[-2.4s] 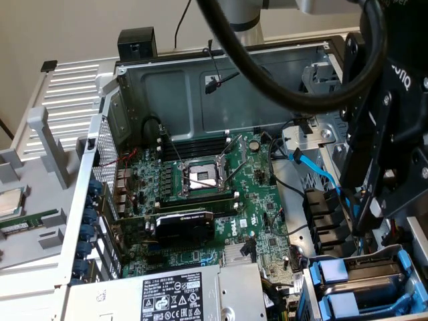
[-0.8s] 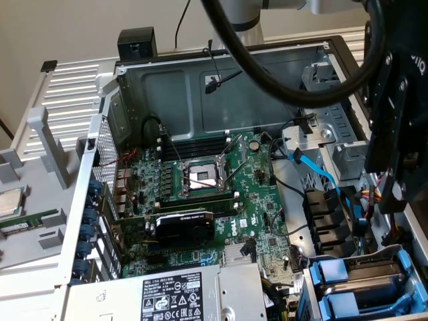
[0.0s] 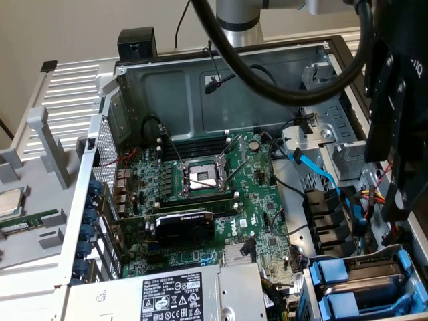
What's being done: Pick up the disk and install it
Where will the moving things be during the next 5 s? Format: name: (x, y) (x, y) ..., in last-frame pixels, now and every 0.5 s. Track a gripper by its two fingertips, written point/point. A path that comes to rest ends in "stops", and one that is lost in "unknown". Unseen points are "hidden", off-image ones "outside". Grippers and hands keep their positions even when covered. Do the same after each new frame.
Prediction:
black two-finger gripper: (375, 162)/(393, 219) (378, 159)/(395, 221) (383, 160)/(398, 221) (388, 160)/(402, 219) (391, 162)/(404, 219) (389, 167)/(398, 223) (387, 173)/(393, 227) (381, 177)/(386, 229) (374, 180)/(379, 230) (369, 186)/(373, 229) (367, 191)/(369, 227)

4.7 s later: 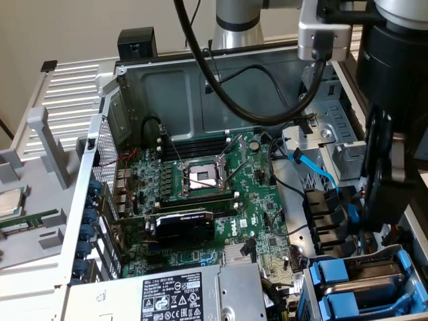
black two-finger gripper: (367, 189)/(370, 229) (367, 193)/(369, 226) (366, 197)/(369, 223) (364, 200)/(367, 219) (362, 203)/(365, 214) (360, 203)/(363, 213) (361, 203)/(364, 212) (364, 202)/(367, 213) (368, 196)/(371, 212) (369, 192)/(373, 213) (370, 190)/(373, 214)

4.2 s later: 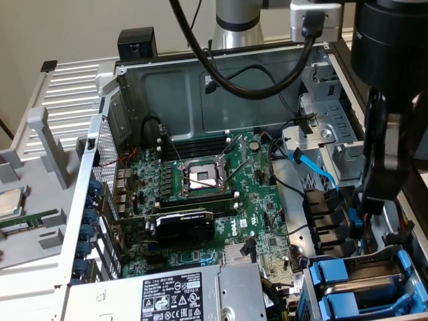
black two-finger gripper: (369, 193)/(372, 212) (370, 191)/(373, 213) (370, 189)/(374, 215) (371, 187)/(374, 216) (374, 179)/(377, 210) (380, 166)/(383, 197) (387, 164)/(390, 196) (388, 164)/(392, 196) (387, 164)/(391, 196) (385, 165)/(389, 197) (383, 165)/(387, 198)

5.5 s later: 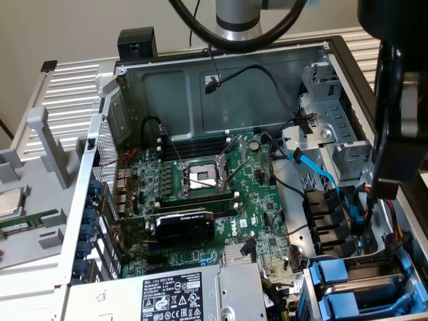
black two-finger gripper: (380, 166)/(384, 198) (373, 167)/(377, 200) (368, 168)/(372, 202) (364, 169)/(369, 203) (363, 168)/(369, 203) (361, 167)/(369, 203) (359, 166)/(368, 203) (357, 165)/(368, 203) (359, 172)/(372, 211) (362, 181)/(376, 221) (365, 190)/(380, 230)

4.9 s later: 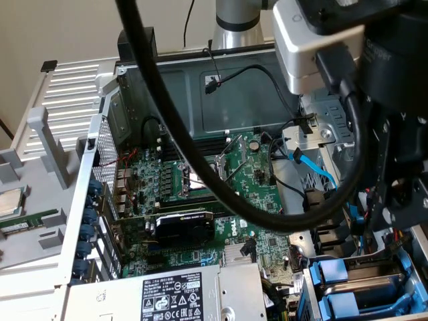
black two-finger gripper: (365, 189)/(380, 229) (365, 194)/(382, 233) (364, 199)/(384, 238) (368, 203)/(388, 241) (373, 206)/(392, 245) (377, 209)/(396, 248) (379, 212)/(399, 250) (382, 215)/(401, 253) (384, 217)/(403, 255) (382, 218)/(402, 257) (381, 219)/(400, 259)

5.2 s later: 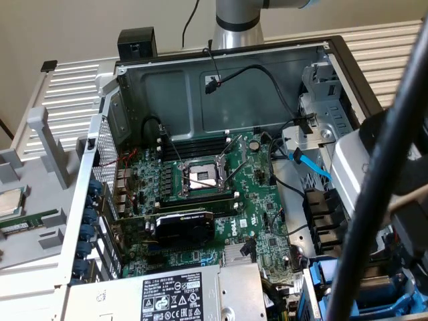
black two-finger gripper: (380, 219)/(400, 259) (379, 220)/(399, 261) (379, 221)/(399, 263) (379, 222)/(400, 264) (380, 224)/(401, 266) (381, 225)/(402, 268) (382, 226)/(403, 269) (383, 228)/(404, 270) stops

